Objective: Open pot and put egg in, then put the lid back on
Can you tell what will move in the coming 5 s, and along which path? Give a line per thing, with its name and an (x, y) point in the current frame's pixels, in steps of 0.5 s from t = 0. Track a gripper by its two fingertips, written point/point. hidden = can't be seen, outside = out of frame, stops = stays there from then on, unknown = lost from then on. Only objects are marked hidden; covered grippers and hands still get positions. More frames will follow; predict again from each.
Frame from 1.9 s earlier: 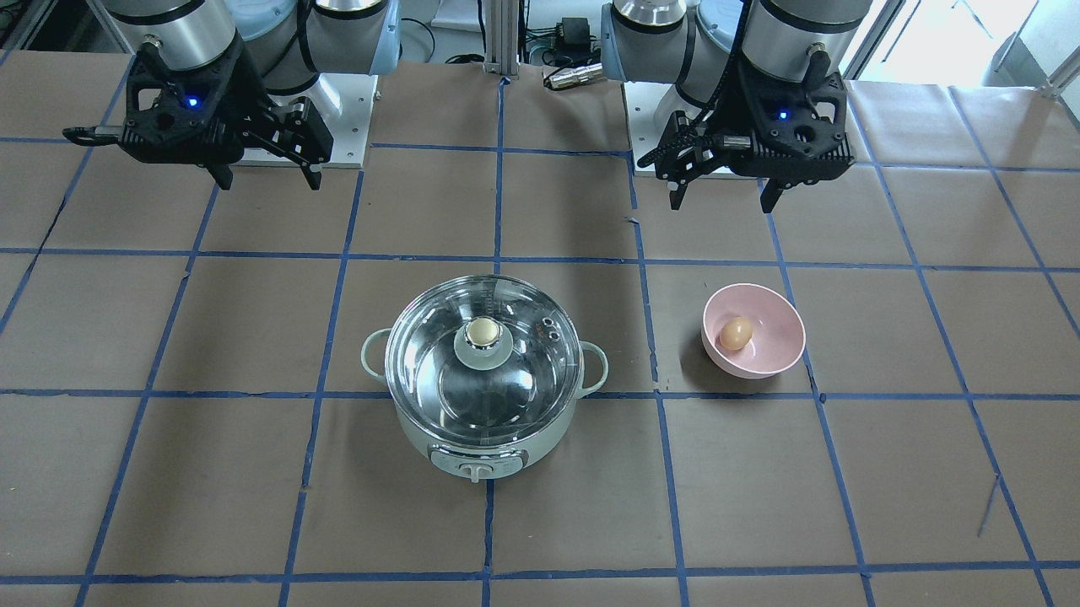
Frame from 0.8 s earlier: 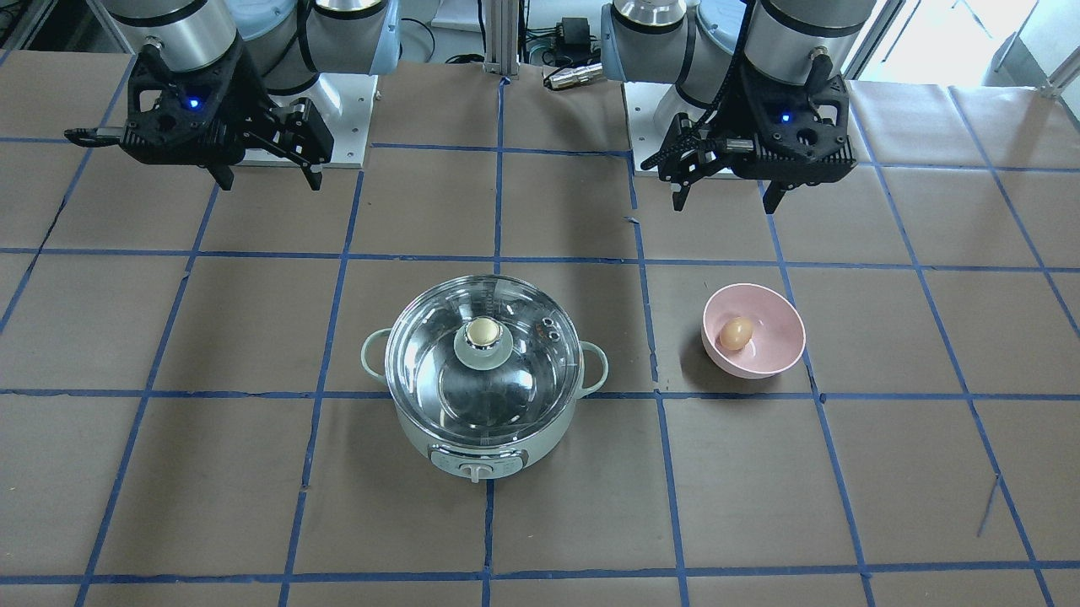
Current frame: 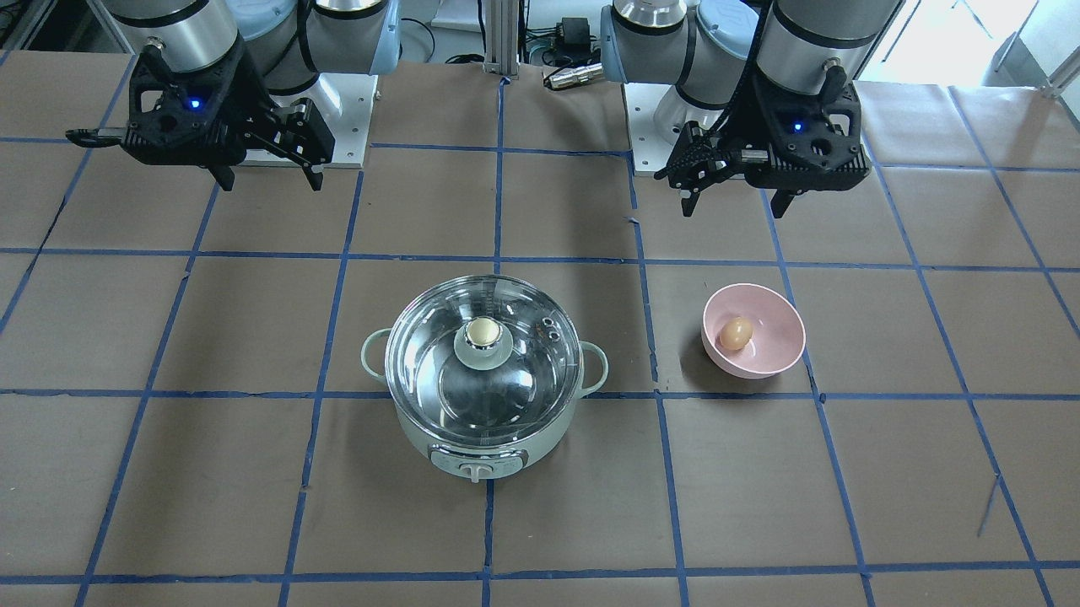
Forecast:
glass pot lid: (483, 354) (483, 354) (483, 354) (483, 354) (483, 354) (483, 354) (486, 355) (482, 351) (462, 338) (349, 276) (260, 236)
robot's right gripper: (316, 195)/(233, 195) (333, 241)/(248, 242) (412, 299)/(328, 303) (491, 348)/(413, 347) (514, 361)/(439, 356) (520, 353)/(450, 347) (517, 354)/(459, 348) (507, 355)/(469, 351) (483, 328)/(443, 324) (361, 260)/(316, 257) (285, 216)/(236, 214)

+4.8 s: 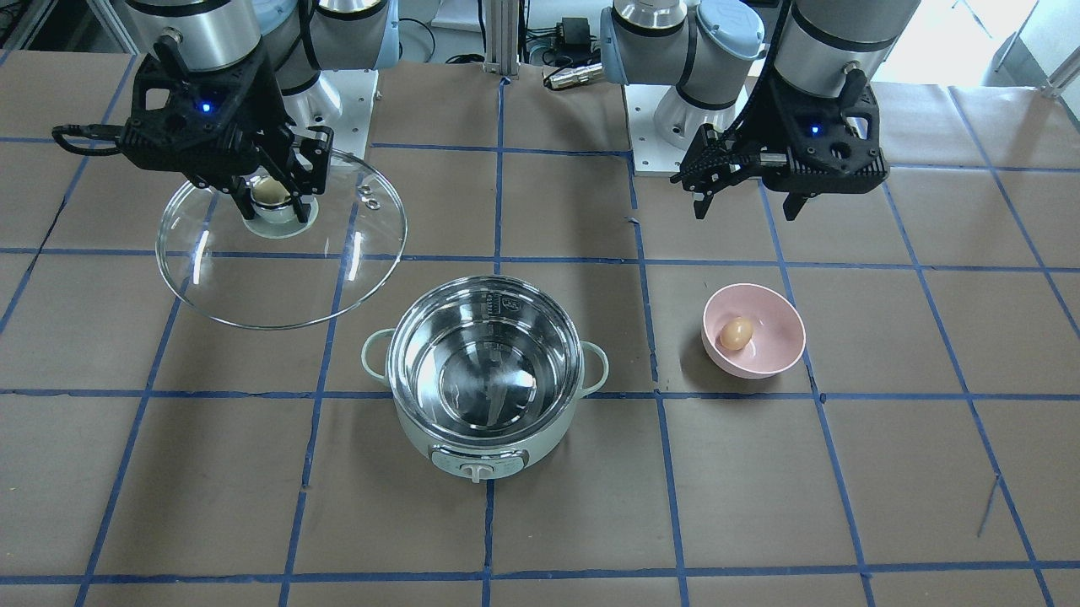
glass pot lid: (282, 239) (226, 232) (206, 224) (207, 215) (214, 214) stops
robot's left gripper: (782, 215)/(700, 214) (782, 215)/(701, 214) (782, 218)/(701, 216) (783, 232)/(704, 228) (794, 283)/(726, 276) (787, 300)/(728, 289) (780, 303)/(724, 293) (782, 320)/(729, 310) (775, 328)/(723, 318) stops
robot's right gripper: (305, 226)/(257, 223) (254, 214)/(204, 213) (203, 209)/(152, 209) (211, 197)/(160, 198) (234, 200)/(186, 203) stops

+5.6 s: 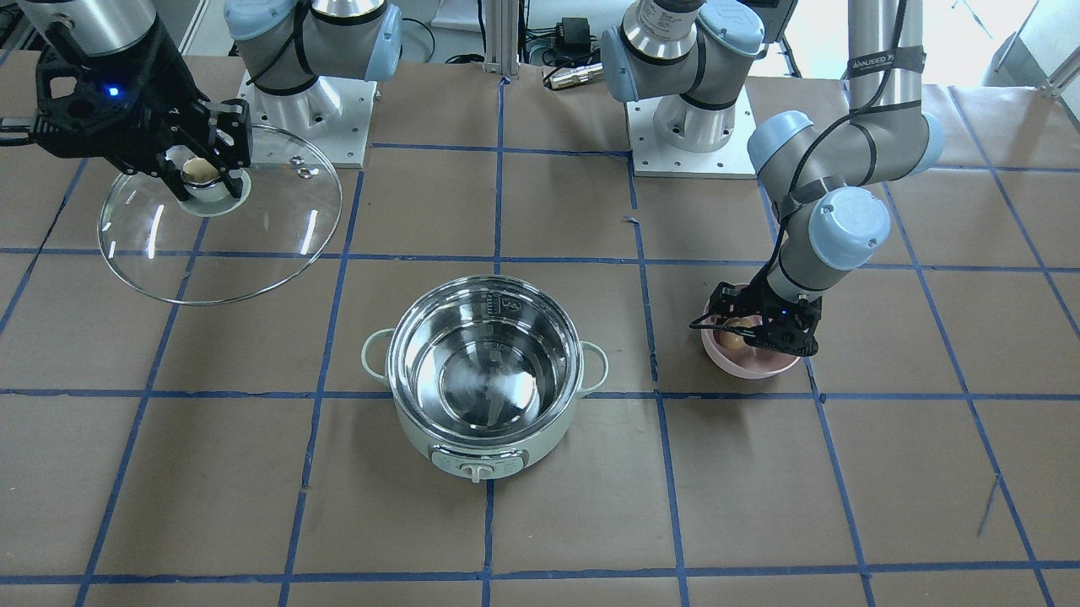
robot's left gripper: (768, 330)/(718, 320) (761, 330)/(721, 321) (760, 329)/(723, 322) (760, 327)/(722, 320) (762, 324)/(724, 317) (765, 322)/(728, 315) (765, 332)/(726, 325) (765, 337)/(721, 329) (757, 338)/(726, 332) (755, 337)/(728, 332) (763, 339)/(735, 334)

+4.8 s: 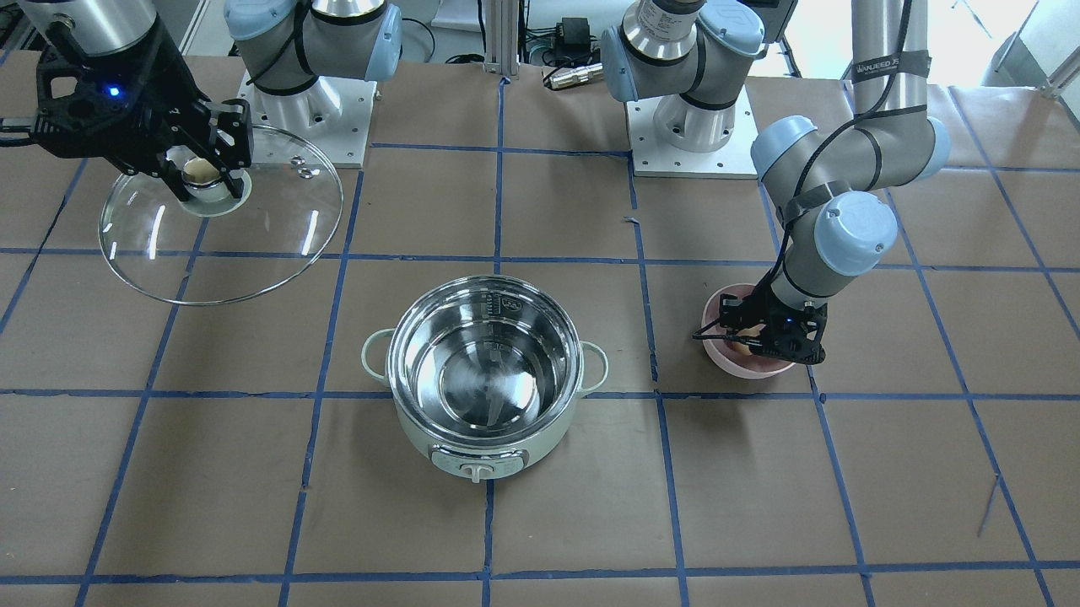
glass pot lid: (221, 214) (221, 214) (219, 215) (199, 220) (187, 225) (215, 232) (243, 239) (315, 268) (406, 307) (478, 339) (481, 347)
brown egg: (748, 339) (747, 330) (735, 324) (599, 348) (483, 369) (476, 380) (468, 391) (461, 401) (454, 410) stops
robot's left gripper: (757, 338)/(730, 333) (772, 329)/(742, 325) (708, 313)/(674, 310) (555, 330)/(520, 326) (500, 365)/(466, 360) (557, 330)/(483, 320) (672, 231)/(594, 225) (734, 217)/(653, 215) (743, 217)/(662, 216) stops
robot's right gripper: (237, 200)/(190, 203) (237, 200)/(190, 203) (236, 201)/(188, 204) (227, 204)/(180, 207) (179, 213)/(132, 213) (160, 214)/(114, 213) (213, 217)/(168, 217) (380, 268)/(337, 267) (486, 317)/(446, 315) (495, 327)/(456, 325) (501, 345)/(463, 343)

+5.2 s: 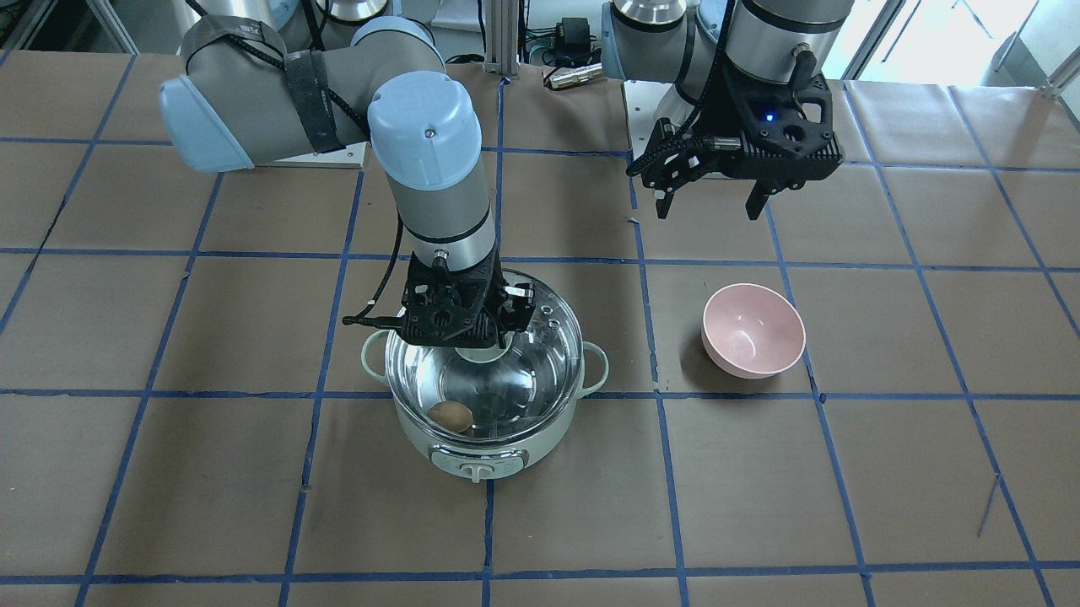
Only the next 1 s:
robot's right gripper: (501, 347)/(463, 345) (502, 348)/(462, 346) (511, 342)/(437, 340)

